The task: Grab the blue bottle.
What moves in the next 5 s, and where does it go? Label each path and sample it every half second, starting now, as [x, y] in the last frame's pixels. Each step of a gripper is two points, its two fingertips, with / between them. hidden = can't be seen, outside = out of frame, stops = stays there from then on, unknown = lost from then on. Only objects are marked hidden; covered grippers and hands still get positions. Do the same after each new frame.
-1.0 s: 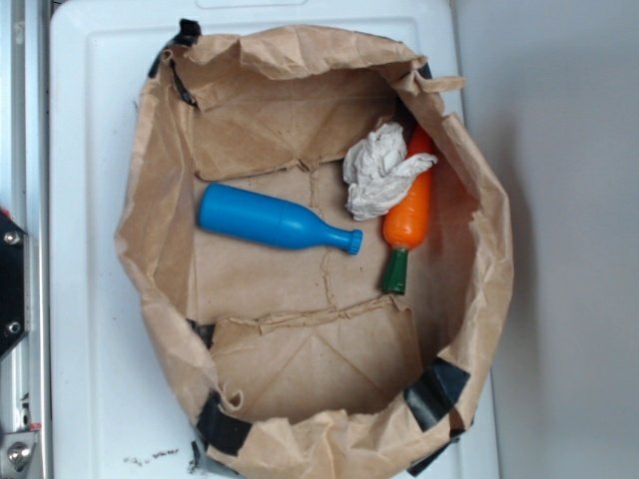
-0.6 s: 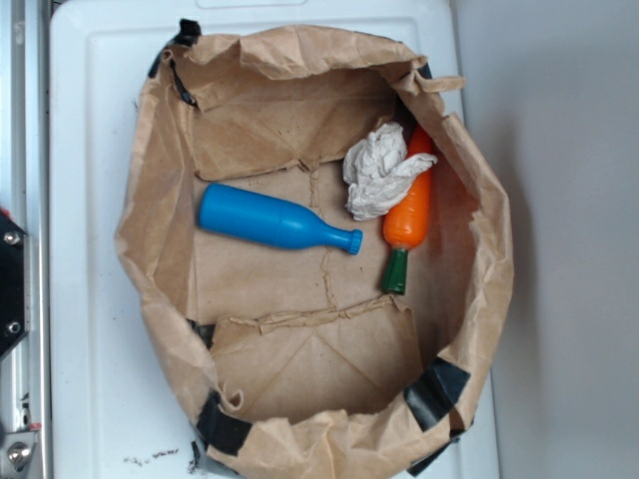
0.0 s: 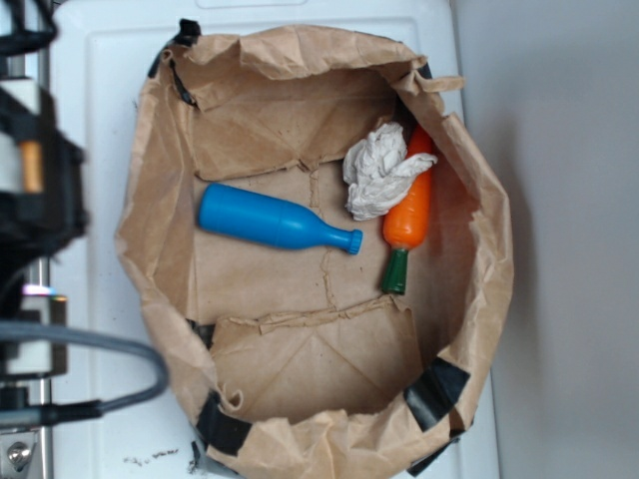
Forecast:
blue plastic bottle: [272, 220] [272, 220] [272, 220] [272, 220] [270, 219] [266, 217] [262, 215] [259, 214] [260, 216] [260, 216] [254, 211]
black robot gripper: [52, 319]/[42, 108] [192, 298]/[213, 130] [274, 289]/[310, 153] [258, 290]/[286, 162] [262, 273]/[284, 165] [275, 256]/[296, 159] [287, 239]/[308, 153] [288, 227]/[309, 151] [243, 236]/[266, 168] [265, 247]/[283, 178] [271, 246]/[285, 181]

